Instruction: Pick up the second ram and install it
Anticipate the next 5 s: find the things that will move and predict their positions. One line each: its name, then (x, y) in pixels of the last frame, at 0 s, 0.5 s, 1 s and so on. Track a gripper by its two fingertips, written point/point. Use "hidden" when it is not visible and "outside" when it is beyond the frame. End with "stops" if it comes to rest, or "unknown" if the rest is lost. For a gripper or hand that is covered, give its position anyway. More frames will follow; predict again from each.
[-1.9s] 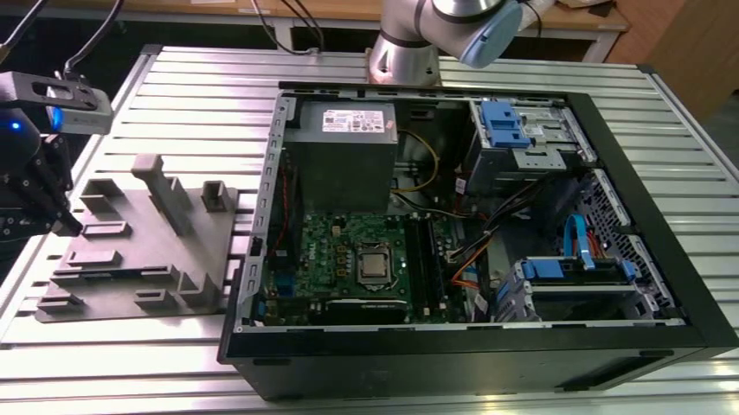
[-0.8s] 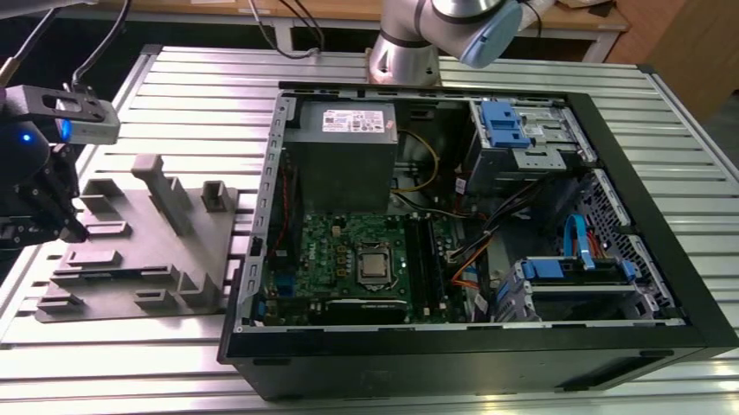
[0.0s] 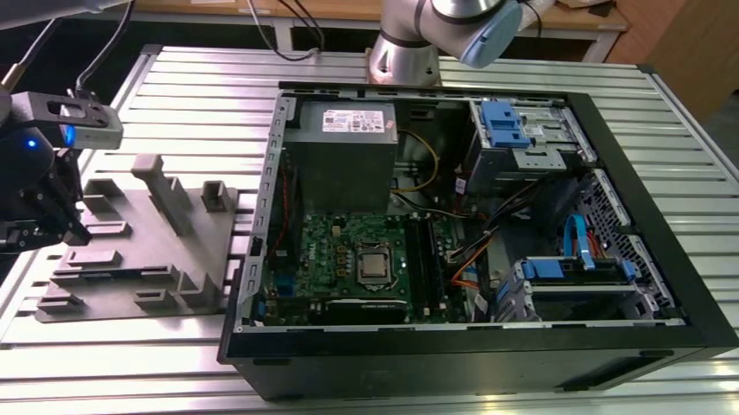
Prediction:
gripper: (84, 241)/(84, 241) (86, 243)/(86, 243) (88, 245)/(88, 245) (91, 248)/(91, 248) (94, 251)/(94, 251) (98, 254)/(98, 254) (101, 257)/(101, 257) (104, 260)/(104, 260) stops

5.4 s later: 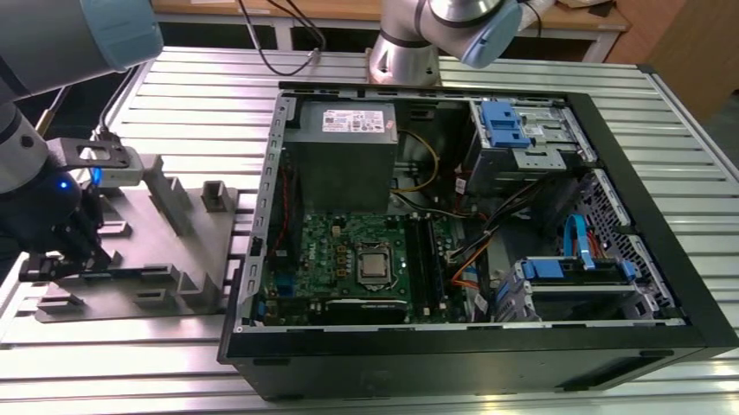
gripper: (104, 265)/(104, 265) (107, 258)/(101, 272) (109, 255)/(100, 276) (111, 258)/(103, 279) (113, 260)/(105, 281) (114, 261)/(106, 282) (114, 261)/(106, 282) (113, 265)/(108, 278) (112, 269)/(110, 275) stops

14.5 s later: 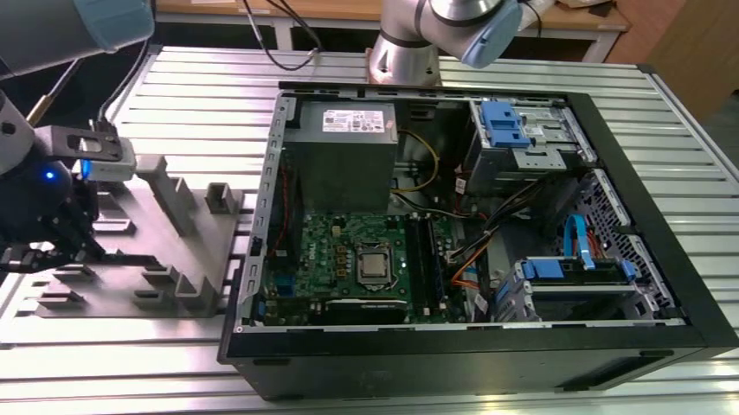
RAM stick: (98, 259) (92, 253) (86, 246) (79, 238) (72, 230) (65, 222) (57, 215) (48, 207) (40, 198) (31, 188) (23, 178)
gripper: (97, 257)/(97, 257) (91, 251)/(91, 251) (84, 244)/(84, 244) (76, 236)/(76, 236) (67, 228)/(67, 228) (59, 220)/(59, 220) (51, 212)/(51, 212) (43, 203)/(43, 203) (35, 194)/(35, 194) (27, 184)/(27, 184) (18, 173)/(18, 173)

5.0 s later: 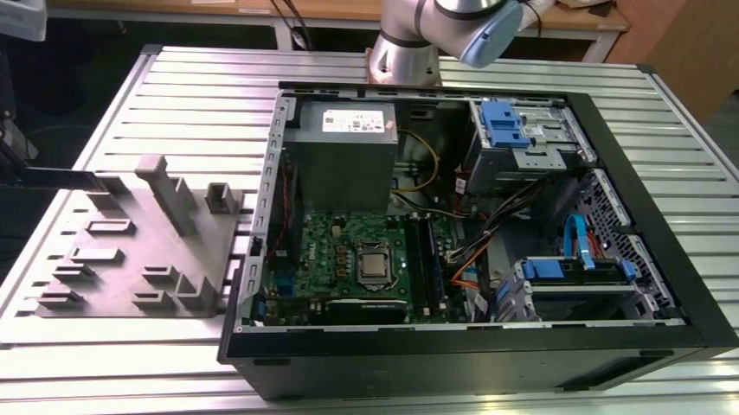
RAM stick: (23, 178) (15, 166) (10, 157) (8, 153) (6, 149) (6, 145) (17, 146) (34, 146) (53, 146) (74, 147) (92, 148)
gripper: (18, 173)/(18, 173) (8, 161)/(8, 161) outside outside outside outside (11, 141)/(11, 141) (29, 141)/(29, 141) (48, 141)/(48, 141) (70, 142)/(70, 142) (90, 142)/(90, 142)

